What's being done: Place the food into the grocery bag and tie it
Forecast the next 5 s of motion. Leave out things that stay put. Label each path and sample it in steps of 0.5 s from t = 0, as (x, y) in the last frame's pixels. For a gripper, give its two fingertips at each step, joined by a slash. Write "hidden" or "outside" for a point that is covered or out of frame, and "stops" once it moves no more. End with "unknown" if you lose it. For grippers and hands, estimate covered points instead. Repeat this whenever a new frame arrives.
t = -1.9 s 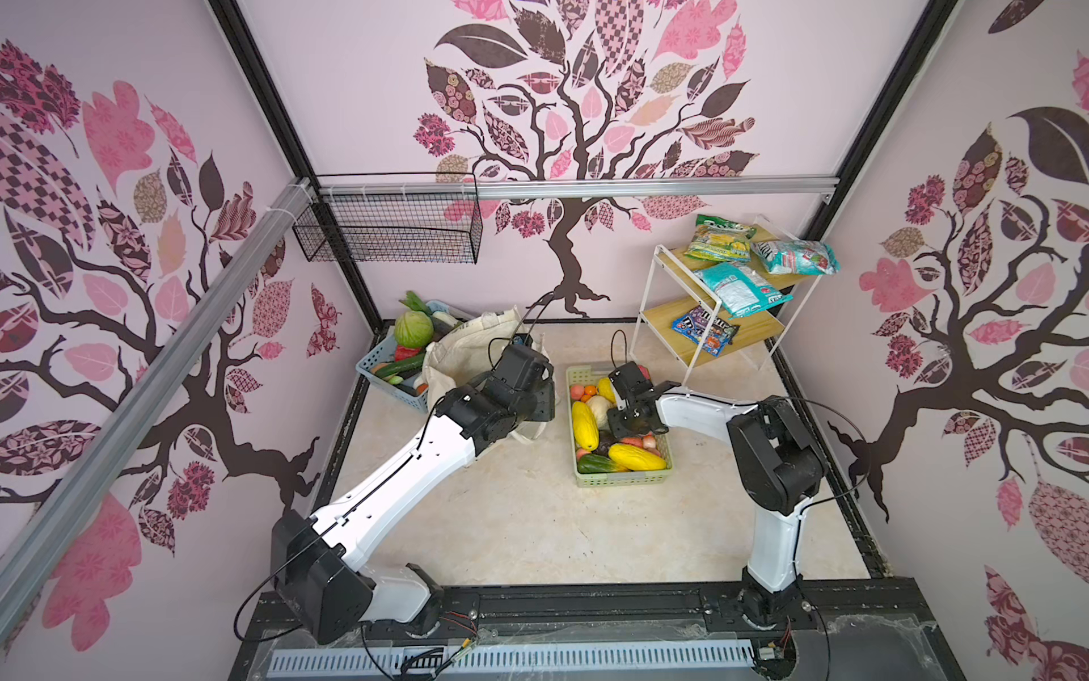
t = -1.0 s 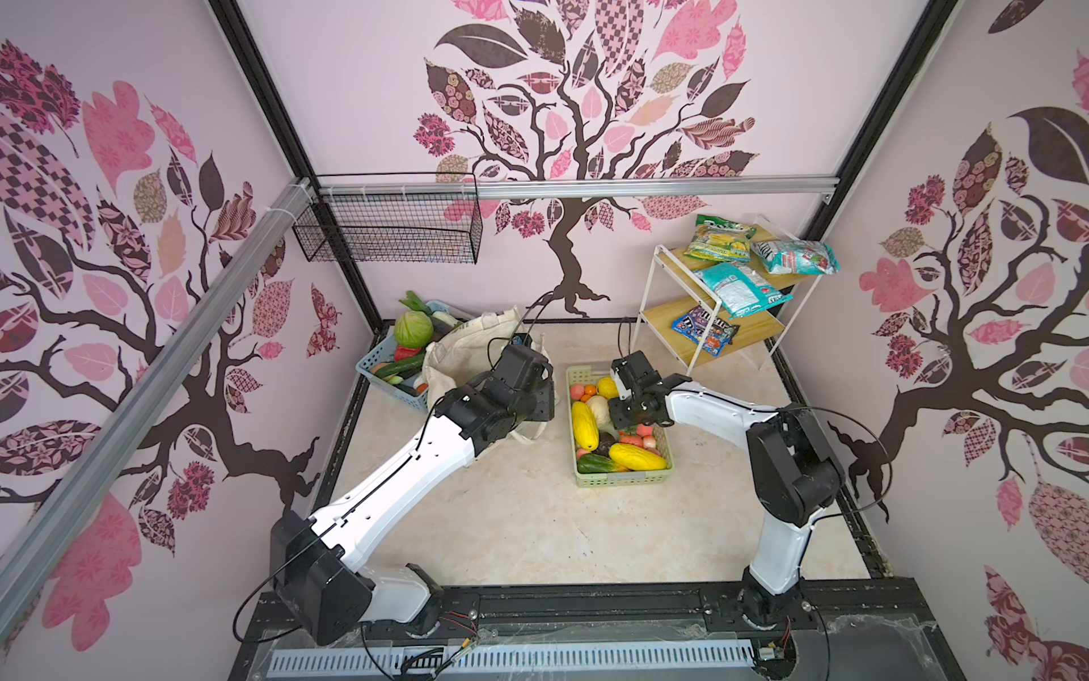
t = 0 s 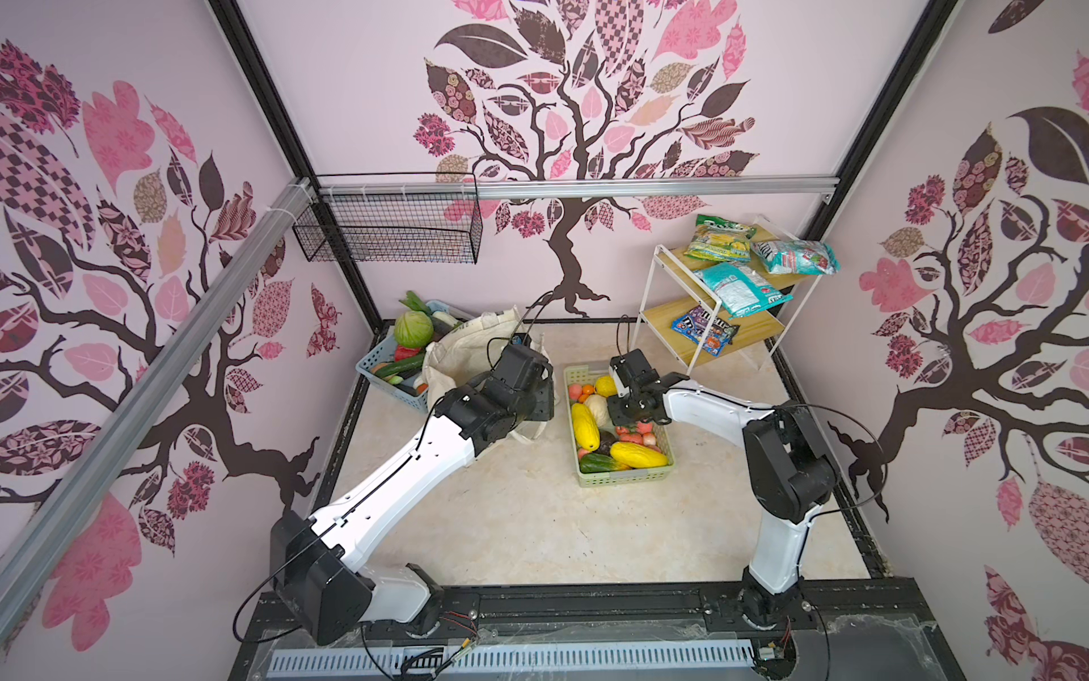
small dark fruit: (619, 419) (614, 403) (610, 390) (614, 391) (617, 392) (624, 402) (625, 411) (626, 419) hidden hidden hidden
robot's left gripper: (519, 390)/(547, 391) (522, 391)/(550, 392) (564, 401)/(587, 405) (579, 407)/(600, 417) (576, 395)/(595, 404) (574, 403)/(591, 409) stops
robot's right gripper: (613, 412)/(625, 410) (611, 402)/(623, 400) (602, 384)/(614, 382) (600, 374)/(612, 376) (609, 390)/(622, 392) (633, 409)/(647, 410) (627, 415)/(638, 416) (626, 417)/(633, 417) stops

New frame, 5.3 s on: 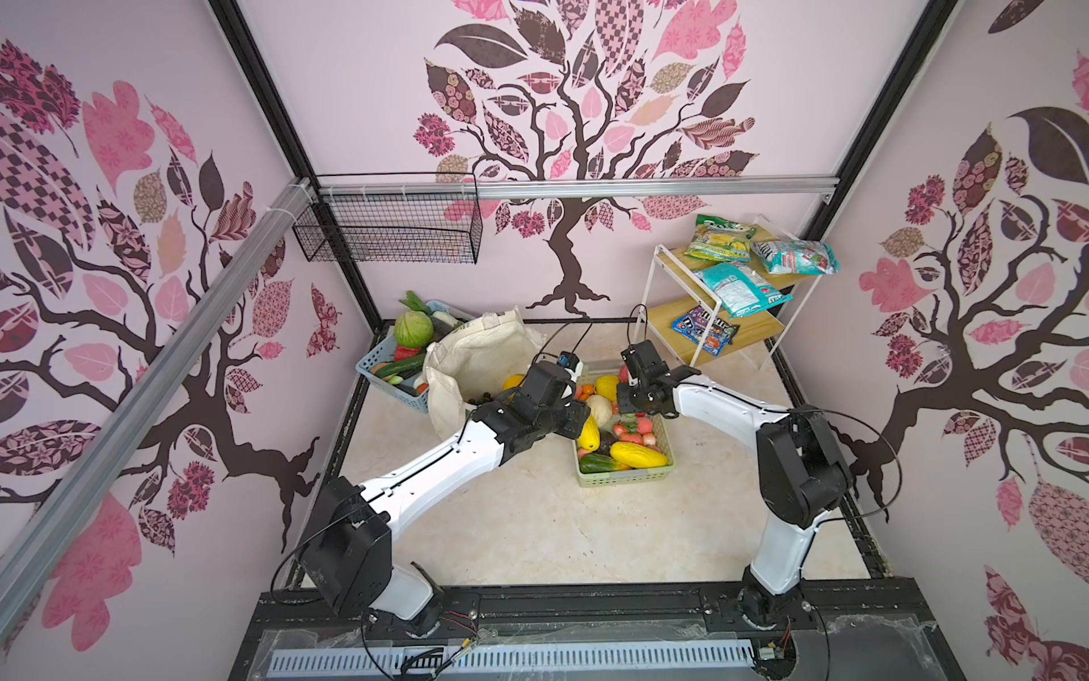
robot's left gripper: (570, 404)/(587, 410) (594, 397)/(616, 407) (596, 401)/(618, 410) (603, 397)/(621, 404) (608, 396)/(620, 401) (609, 397)/(618, 400) (600, 390)/(610, 394) (577, 351)/(588, 354) (512, 332)/(523, 331) (500, 346)/(511, 345) (492, 359)/(515, 356)
robot's right gripper: (628, 400)/(629, 400) (621, 381)/(622, 381) (614, 384)/(615, 384) (612, 389)/(614, 389) (611, 390)/(612, 390) (608, 389)/(614, 389) (609, 371)/(627, 374) (619, 370)/(637, 373) (615, 375)/(633, 377) (613, 381)/(630, 383) (614, 388)/(633, 389)

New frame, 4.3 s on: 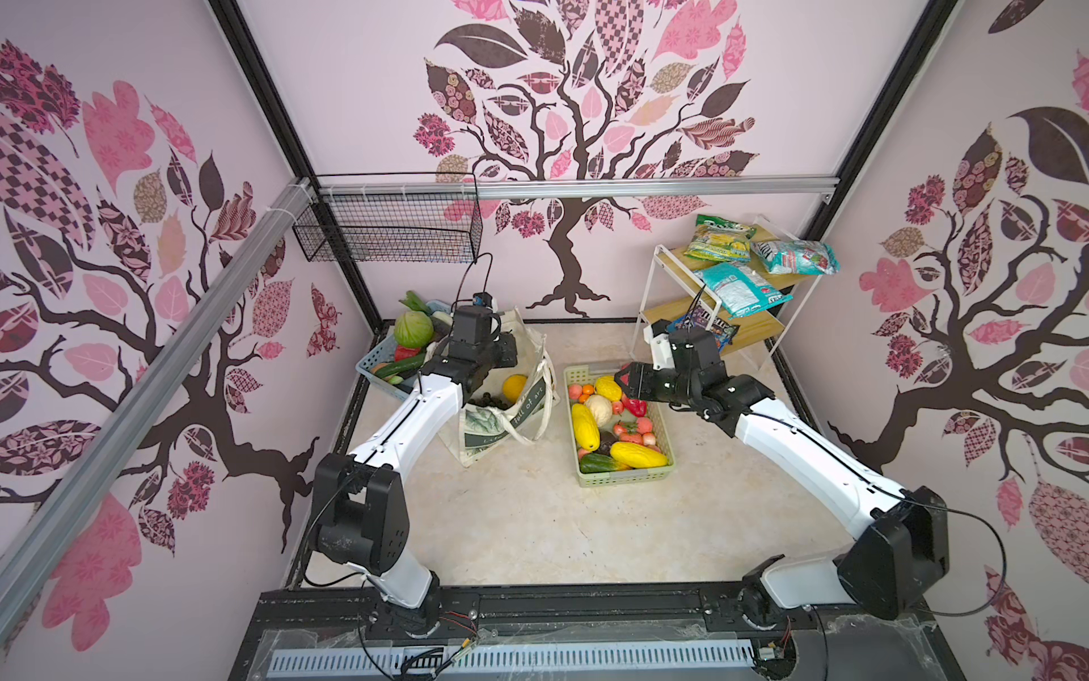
robot's left gripper: (499, 340)/(510, 339) (497, 358)/(514, 356) (484, 355)/(512, 351) (479, 344)/(508, 338) (489, 359)/(520, 355) (496, 374)/(526, 370) (502, 377)/(532, 374) stops
robot's right gripper: (614, 378)/(631, 380) (613, 386)/(630, 388) (619, 389)/(640, 390) (621, 394)/(645, 395) (620, 404)/(644, 402) (619, 400)/(646, 397) (614, 393)/(640, 392) (610, 390)/(635, 391) (612, 351)/(642, 351) (612, 360)/(642, 355) (615, 367)/(639, 361)

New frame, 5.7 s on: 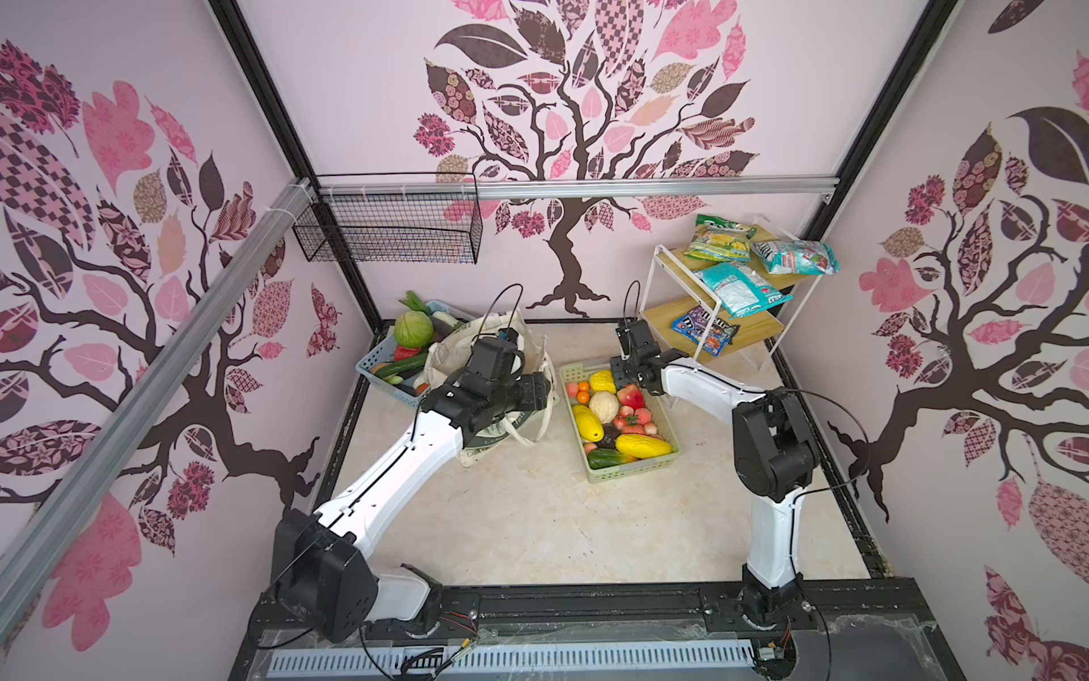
pink dragon fruit: (623, 373) (618, 373) (616, 374) (615, 378) (615, 382) (614, 384) (613, 386) (565, 354) (524, 333) (509, 349) hidden
robot's left gripper: (519, 385)/(548, 385) (560, 395)/(590, 404) (566, 385)/(599, 396) (581, 391)/(616, 406) (578, 393)/(614, 406) (586, 392)/(617, 405) (591, 392)/(614, 403) (572, 373)/(598, 381) (497, 338)/(526, 336) (498, 365)/(523, 361) (502, 384)/(528, 381)
robot's right gripper: (615, 368)/(635, 365) (611, 367)/(631, 365) (610, 371)/(630, 370) (608, 370)/(625, 371) (606, 381)/(622, 382) (602, 387)/(616, 388) (600, 385)/(619, 388) (614, 363)/(637, 369) (613, 372)/(635, 377) stops

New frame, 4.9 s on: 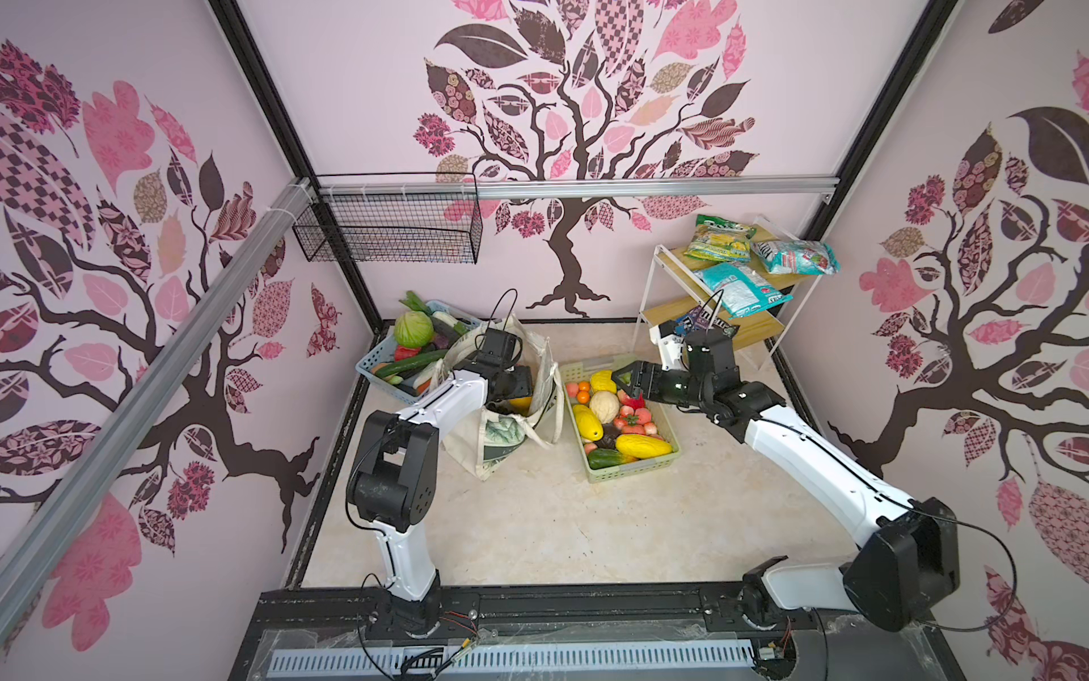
robot's left gripper: (503, 385)/(527, 382) (498, 387)/(527, 382) (495, 364)/(524, 355) (492, 356)/(524, 348) (509, 360)/(542, 354) (503, 373)/(537, 367) (503, 374)/(537, 368) (504, 374)/(538, 369) (505, 374)/(538, 369) (514, 376)/(547, 374) (565, 388)/(592, 402)
robot's right gripper: (612, 376)/(634, 381) (612, 377)/(634, 381) (615, 381)/(639, 384) (617, 390)/(643, 392) (619, 385)/(647, 381) (617, 392)/(643, 381) (614, 394)/(639, 382) (616, 402)/(639, 393) (619, 394)/(641, 386) (620, 388)/(641, 381) (612, 374)/(634, 370)

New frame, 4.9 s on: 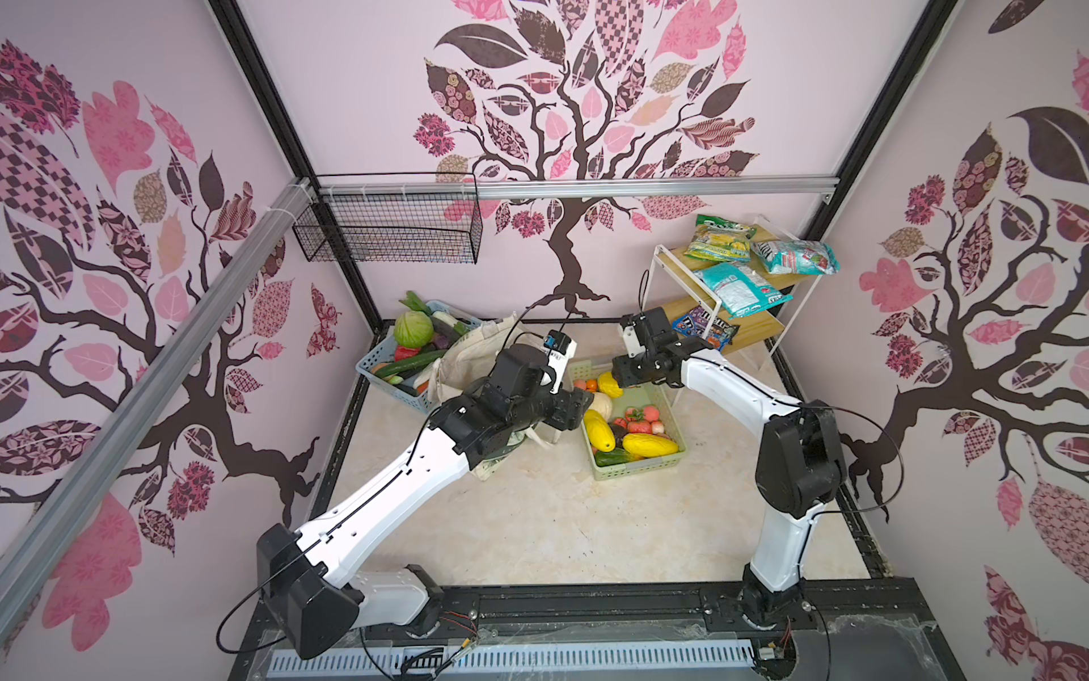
red apple: hidden (616, 385) (612, 389) (608, 391) (610, 393) (611, 393) (611, 392) (610, 391) (610, 391) (603, 381) (565, 353)
robot's left gripper: (561, 383)/(590, 396) (579, 400)/(603, 416) (587, 404)/(613, 420) (586, 397)/(613, 413) (597, 388)/(624, 408) (606, 383)/(631, 405) (611, 381)/(631, 398) (610, 380)/(629, 396) (608, 382)/(627, 397) (597, 376)/(616, 389) (556, 344)/(577, 354)
robot's right gripper: (614, 374)/(635, 369) (607, 383)/(627, 382) (602, 381)/(618, 383) (598, 381)/(613, 386) (598, 384)/(614, 390) (600, 387)/(615, 393) (599, 386)/(614, 394) (598, 383)/(617, 394) (618, 356)/(639, 370) (635, 360)/(659, 374) (636, 369)/(661, 382)

